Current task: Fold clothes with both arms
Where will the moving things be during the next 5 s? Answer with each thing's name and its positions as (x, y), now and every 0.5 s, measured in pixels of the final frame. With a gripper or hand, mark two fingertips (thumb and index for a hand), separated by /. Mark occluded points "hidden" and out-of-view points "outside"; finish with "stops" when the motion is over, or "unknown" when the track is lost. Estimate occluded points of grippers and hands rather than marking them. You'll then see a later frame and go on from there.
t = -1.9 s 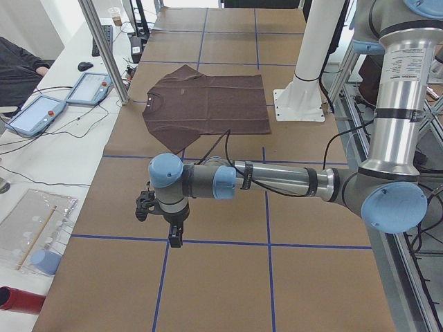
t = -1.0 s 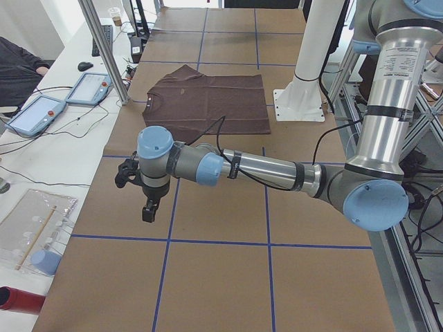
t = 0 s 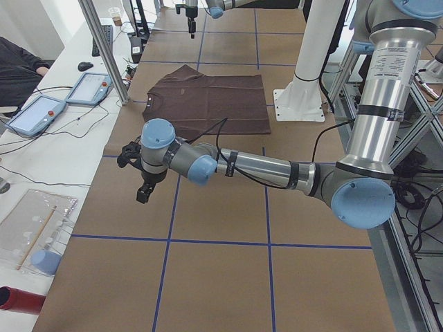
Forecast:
robot's left gripper: (145, 200)/(158, 180) (144, 198)/(157, 179) (143, 198)/(157, 178) (143, 197)/(156, 177) (138, 192)/(152, 173) (137, 191)/(151, 172) (135, 191)/(149, 172) (134, 191)/(148, 172) (133, 193)/(147, 174) (133, 193)/(147, 174) (127, 193)/(139, 174)
robot's right gripper: (193, 39)/(191, 35) (184, 55)/(182, 50) (183, 66)/(182, 60) (184, 68)/(183, 62) (185, 70)/(184, 64) (185, 70)/(184, 67) (182, 68)/(182, 68) (179, 68)/(179, 68) (175, 74)/(175, 74) (180, 84)/(179, 82) (180, 85)/(180, 80)

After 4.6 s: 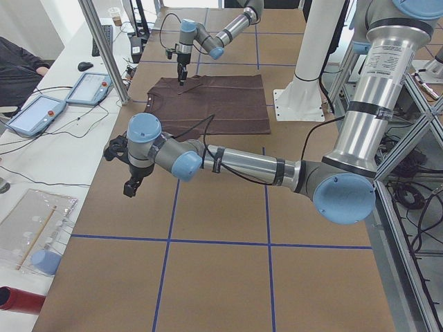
robot's left gripper: (133, 194)/(147, 174) (126, 191)/(138, 171) (139, 171)/(146, 153) (158, 156)/(160, 141) (173, 152)/(173, 138) (175, 154)/(175, 140) (174, 155)/(174, 143) (173, 156)/(173, 145) (173, 152)/(173, 148) (174, 148)/(174, 148) (178, 130)/(178, 130)
robot's right gripper: (182, 86)/(180, 82) (180, 83)/(181, 78) (183, 67)/(186, 61) (189, 58)/(192, 53) stops

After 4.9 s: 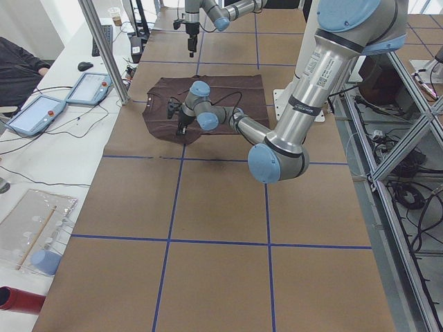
robot's left gripper: (178, 135)/(178, 135) (173, 111)/(173, 110) (177, 110)/(177, 110) (180, 110)/(179, 103) (193, 111)/(193, 98) (203, 108)/(203, 94) (204, 105)/(205, 92) (205, 104)/(206, 90) (204, 105)/(205, 91) (205, 106)/(205, 92) (205, 110)/(205, 96)
robot's right gripper: (192, 58)/(195, 53) (192, 57)/(195, 53) (192, 57)/(195, 53) (193, 58)/(196, 53) (212, 65)/(214, 59) (242, 74)/(244, 67) (255, 77)/(256, 71) (258, 79)/(259, 73) stops

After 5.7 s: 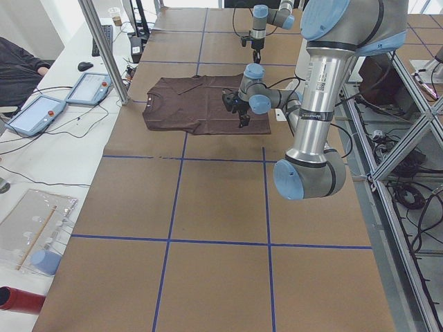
dark brown T-shirt: (206, 104) (207, 104) (208, 103) (208, 103) (208, 103) (208, 103) (211, 101) (222, 99) (220, 100) (209, 102) (204, 103)
human hand on the right: (43, 72)/(47, 75) (26, 69)/(28, 73) (9, 67)/(9, 72) (1, 66)/(1, 72) (2, 66)/(1, 72) (2, 66)/(1, 71) (2, 66)/(1, 71) (2, 67)/(1, 71) stops
robot's left gripper: (240, 127)/(234, 114) (263, 132)/(255, 120) (271, 135)/(263, 126) (271, 136)/(265, 128) (269, 133)/(267, 131) (267, 130)/(267, 129) (270, 120)/(270, 120) (281, 110)/(281, 110) (277, 105)/(277, 105) (247, 107)/(247, 107) (217, 112)/(217, 112)
robot's right gripper: (256, 70)/(256, 70) (255, 68)/(255, 68) (255, 69)/(255, 68) (255, 68)/(255, 68) (254, 68)/(254, 68) (254, 68)/(254, 68) (257, 62)/(257, 62) (267, 54)/(267, 54) (258, 56)/(258, 56) (232, 56)/(232, 56) (207, 57)/(207, 57)

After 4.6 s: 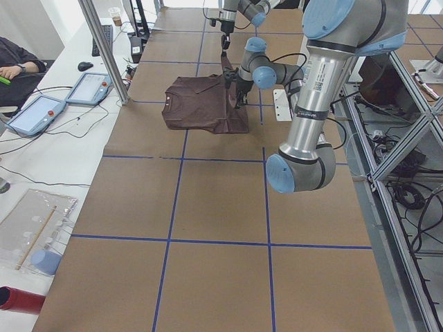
dark brown T-shirt: (206, 102) (203, 103) (199, 103) (196, 103) stops
human hand on the left: outside outside outside (10, 71)/(15, 73) (17, 76)/(22, 77) (24, 82)/(28, 81) (29, 87)/(33, 85) (28, 91)/(32, 89) (27, 95)/(32, 92) (28, 94)/(33, 91) (29, 92)/(34, 89)
human hand on the right: (1, 69)/(1, 75) (4, 68)/(4, 73) (6, 67)/(8, 72) (10, 66)/(12, 72) (16, 69)/(17, 75) (21, 72)/(22, 78) (28, 74)/(29, 79) (35, 73)/(38, 78) (42, 72)/(46, 76) stops
robot's left gripper: (238, 108)/(238, 108) (210, 114)/(210, 114) (190, 119)/(190, 119) (181, 123)/(181, 123) (177, 121)/(177, 120) (172, 121)/(172, 121) (168, 124)/(168, 124) (168, 123)/(167, 122) (167, 122)/(167, 121) (169, 125)/(167, 113) (169, 124)/(168, 111)
robot's right gripper: (224, 57)/(224, 56) (202, 57)/(202, 56) (191, 60)/(191, 60) (187, 62)/(187, 62) (183, 66)/(183, 66) (182, 67)/(182, 66) (178, 65)/(178, 65) (177, 66)/(177, 66) (177, 67)/(178, 66) (183, 68)/(183, 63) (203, 74)/(205, 69)

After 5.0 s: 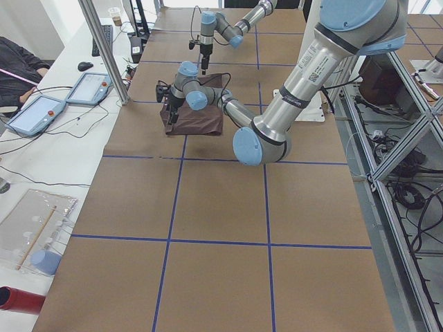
dark brown T-shirt: (194, 104) (194, 104) (194, 104) (196, 103) (206, 98) (217, 93) (242, 85) (249, 84) (249, 86) (247, 87) (245, 88)
robot's left gripper: (170, 124)/(168, 111) (170, 125)/(169, 112) (170, 126)/(169, 113) (170, 126)/(169, 113) (170, 126)/(169, 113) (170, 126)/(168, 113) (172, 124)/(170, 111) (196, 121)/(193, 108) (240, 114)/(232, 104) (250, 118)/(243, 109) (248, 118)/(244, 112)
robot's right gripper: (205, 75)/(207, 70) (218, 76)/(219, 70) (220, 79)/(222, 73) (219, 79)/(220, 75) (221, 77)/(222, 77) (250, 71)/(250, 71) (287, 67)/(286, 67) (272, 69)/(271, 65) (249, 60)/(250, 57) (243, 57)/(245, 55) (243, 57)/(245, 55)

